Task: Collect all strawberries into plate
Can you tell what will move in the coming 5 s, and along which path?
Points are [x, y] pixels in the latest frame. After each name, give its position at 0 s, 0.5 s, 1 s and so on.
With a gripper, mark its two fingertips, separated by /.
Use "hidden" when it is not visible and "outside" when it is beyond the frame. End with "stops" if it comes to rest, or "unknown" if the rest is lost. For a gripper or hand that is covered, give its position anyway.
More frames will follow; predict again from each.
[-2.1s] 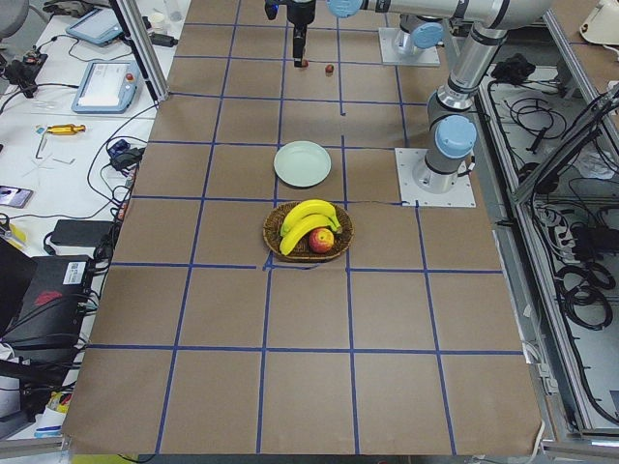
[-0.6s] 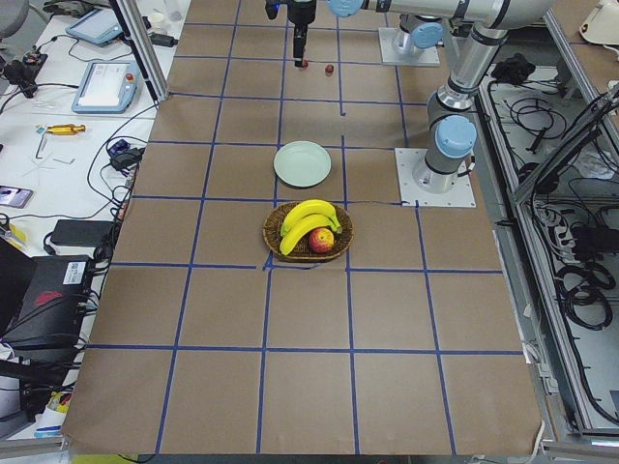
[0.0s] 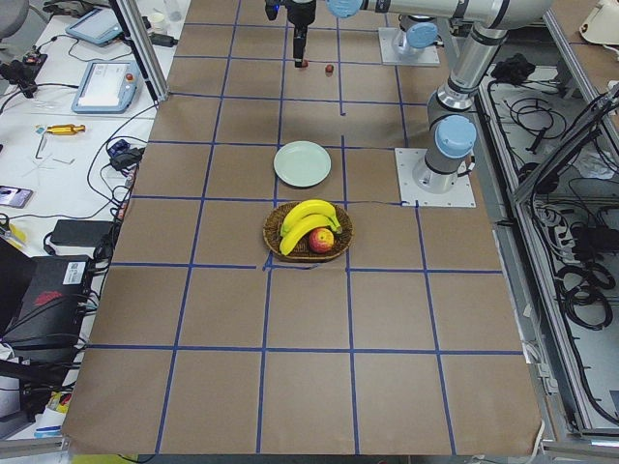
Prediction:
red strawberry: hidden hidden hidden hidden hidden [290, 56] [297, 78] [305, 101] [301, 105] stops
robot's right gripper: [289, 7]/outside [291, 38]/[293, 26] [302, 51]/[302, 39] [302, 53]/[302, 46] [291, 47]/[292, 43] [294, 67]/[295, 63] [303, 95]/[302, 91] [310, 107]/[309, 103] [303, 97]/[302, 84] [293, 68]/[296, 55] [297, 64]/[303, 51]

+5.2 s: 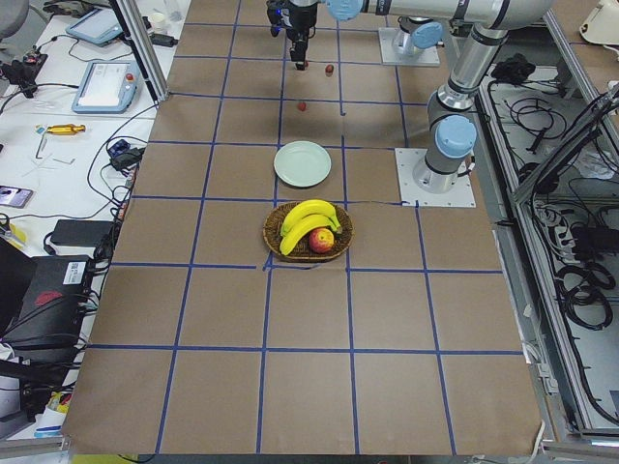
red strawberry: [304, 64] [304, 64] [304, 73] [304, 83] [305, 94] [309, 105] [313, 115] stops
robot's right gripper: [299, 66]/[304, 53] [302, 66]/[304, 60] [292, 61]/[294, 57] [290, 75]/[292, 71] [306, 101]/[307, 98] [311, 116]/[312, 112] [307, 111]/[310, 101] [312, 83]/[314, 68] [325, 70]/[324, 54] [327, 70]/[328, 58] [328, 71]/[329, 67]

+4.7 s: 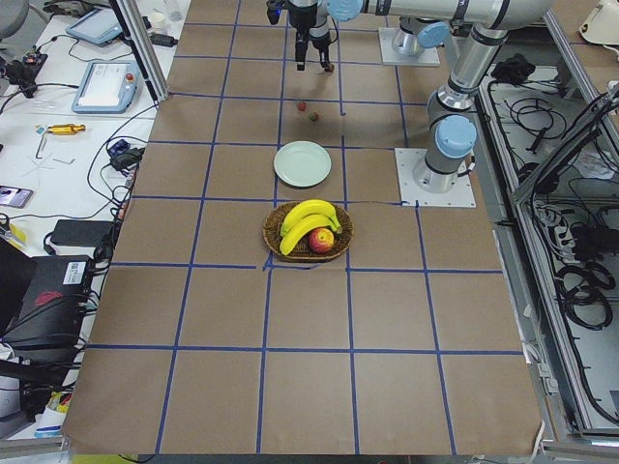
red strawberry: [329, 69] [321, 65] [314, 62] [313, 84] [312, 106] [310, 123] stops
robot's right gripper: [328, 71]/[328, 64] [327, 71]/[327, 66] [310, 64]/[311, 60] [301, 91]/[303, 88] [301, 117]/[303, 114] [305, 124]/[308, 120] [302, 115]/[307, 102] [300, 61]/[302, 47] [301, 13]/outside outside outside

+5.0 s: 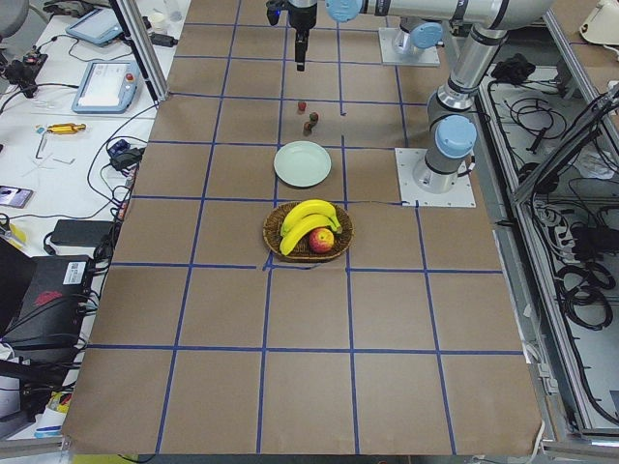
red strawberry: [308, 127] [308, 127] [308, 127] [308, 127] [308, 127] [308, 127] [307, 126] [307, 126] [303, 128] [297, 133] [299, 140]
robot's left gripper: [301, 72]/[303, 54] [301, 73]/[303, 55] [301, 73]/[303, 55] [301, 79]/[303, 61] [296, 105]/[296, 87] [302, 125]/[302, 109] [308, 135]/[308, 120] [309, 135]/[308, 125] [302, 129]/[302, 123] [297, 143]/[299, 137] [304, 158]/[306, 148]

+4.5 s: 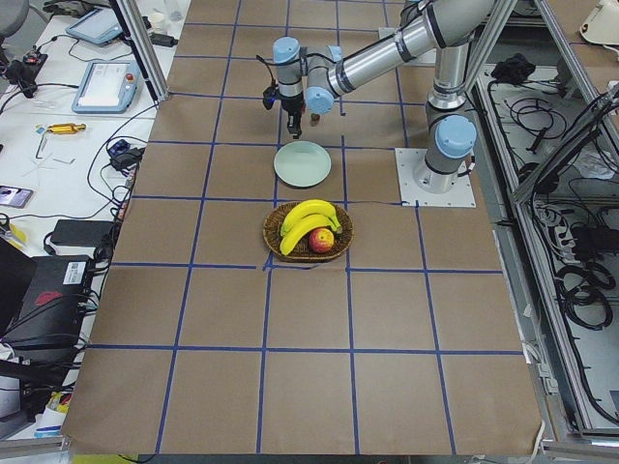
red strawberry: [315, 117] [315, 117] [315, 117] [315, 117] [315, 117] [310, 125] [304, 134] [298, 143] [292, 154] [286, 165] [284, 167]
red strawberry: [297, 132] [299, 139] [300, 146] [302, 152] stops
robot's left gripper: [297, 141]/[298, 135] [304, 158]/[306, 149] [302, 143]/[305, 127] [311, 123]/[311, 108] [315, 124]/[314, 111] [315, 122]/[315, 116] [305, 126]/[305, 121] [297, 148]/[298, 142] [303, 162]/[304, 151] [297, 136]/[297, 120] [295, 112]/[292, 97]

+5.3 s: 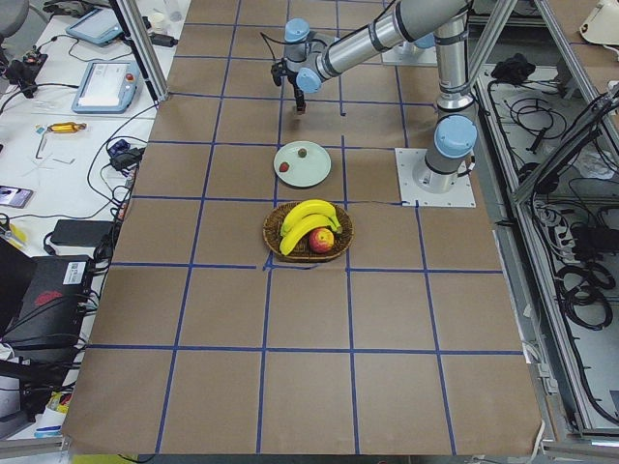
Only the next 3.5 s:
red strawberry: [302, 105] [301, 105] [301, 105] [301, 127] [304, 151] [305, 168] [297, 173] [289, 177]
robot's left gripper: [300, 111]/[297, 97] [304, 113]/[303, 105] [300, 111]/[299, 105] [301, 132]/[301, 127] [308, 160]/[309, 153] [301, 158]/[303, 145] [287, 106]/[290, 91] [288, 64]/[292, 46]

